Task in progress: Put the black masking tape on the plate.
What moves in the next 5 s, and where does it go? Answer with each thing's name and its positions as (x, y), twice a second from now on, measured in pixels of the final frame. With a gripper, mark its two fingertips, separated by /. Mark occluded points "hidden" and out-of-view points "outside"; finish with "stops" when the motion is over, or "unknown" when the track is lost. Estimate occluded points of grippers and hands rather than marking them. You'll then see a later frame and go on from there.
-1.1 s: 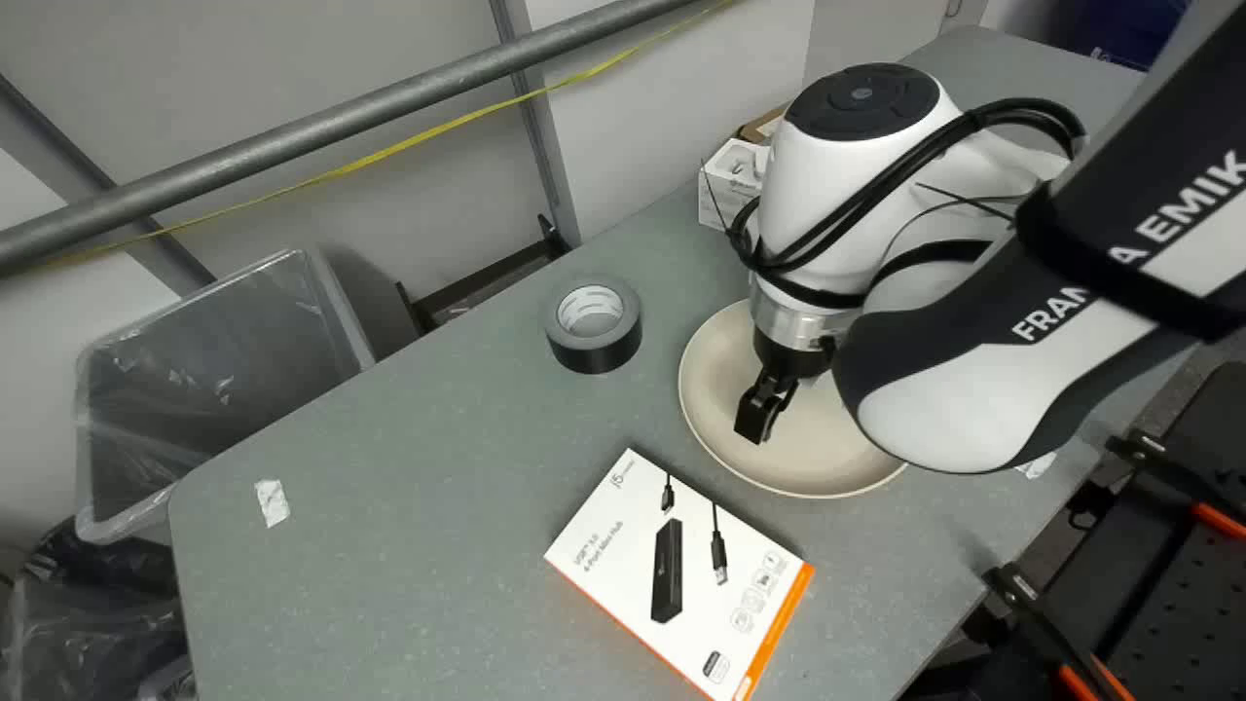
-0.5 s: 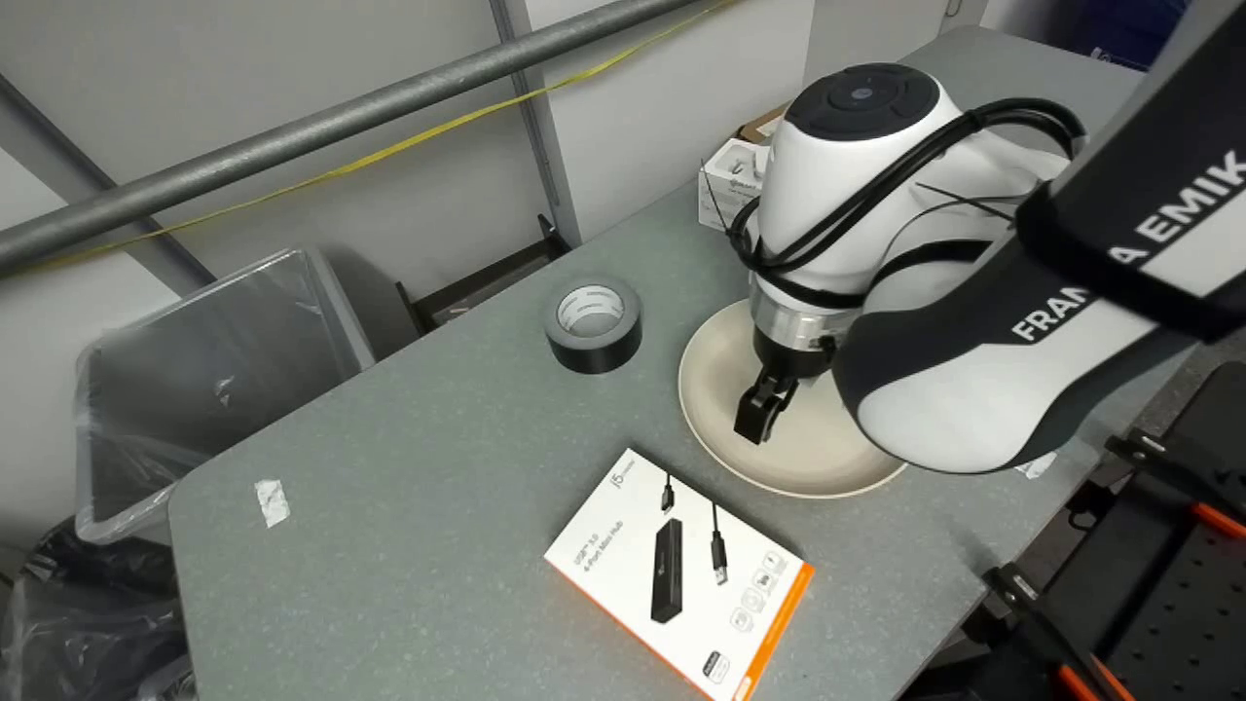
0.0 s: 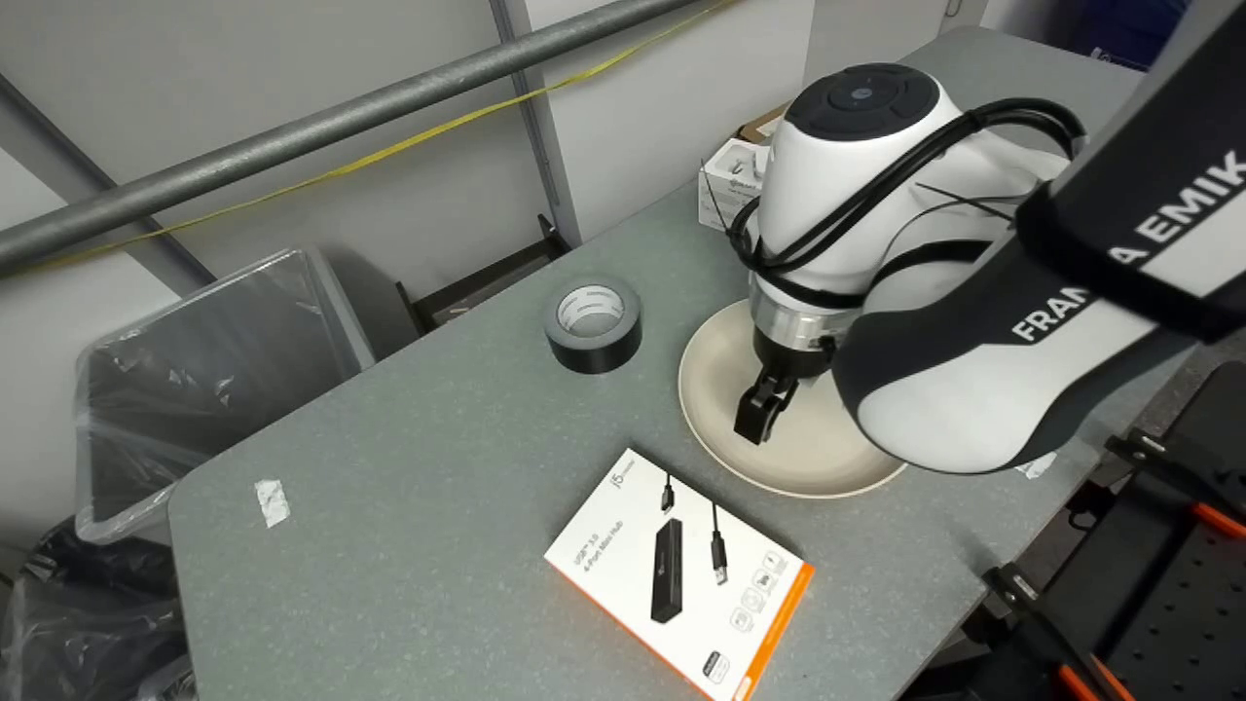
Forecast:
black tape roll: (594, 325) (594, 325) (594, 325) (594, 325) (594, 325) (594, 325) (587, 324) (578, 309) (651, 323) (744, 344) (802, 357)
black robot gripper: (751, 438)/(804, 380) (696, 370)/(752, 312) (646, 324)/(703, 267) (619, 311)/(674, 258) (598, 308)/(652, 259) (578, 304)/(629, 261) (576, 305)/(597, 284) (583, 288)/(593, 274) (659, 300)/(669, 286) (753, 319)/(763, 304) (806, 331)/(825, 308)

